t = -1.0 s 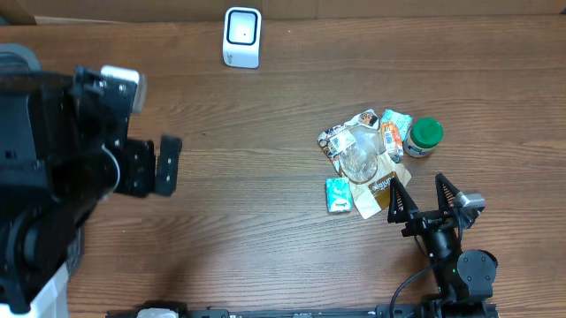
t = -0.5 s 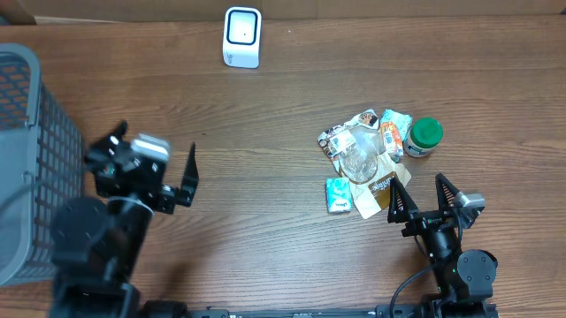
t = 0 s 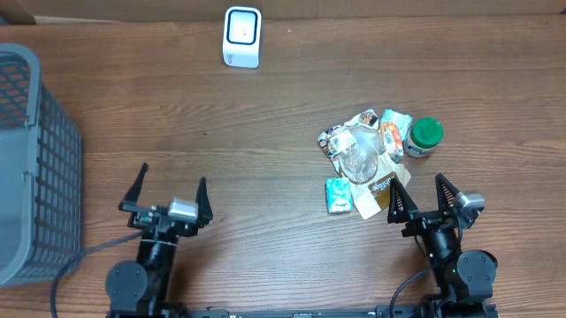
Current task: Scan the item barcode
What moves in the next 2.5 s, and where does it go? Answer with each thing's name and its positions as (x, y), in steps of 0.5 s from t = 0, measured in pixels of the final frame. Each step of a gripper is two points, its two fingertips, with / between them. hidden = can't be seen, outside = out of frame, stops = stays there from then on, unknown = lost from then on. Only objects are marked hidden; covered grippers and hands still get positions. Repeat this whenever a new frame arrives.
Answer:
left gripper: (145, 163)/(203, 177) (155, 174)/(208, 187) (159, 178)/(210, 192) stops

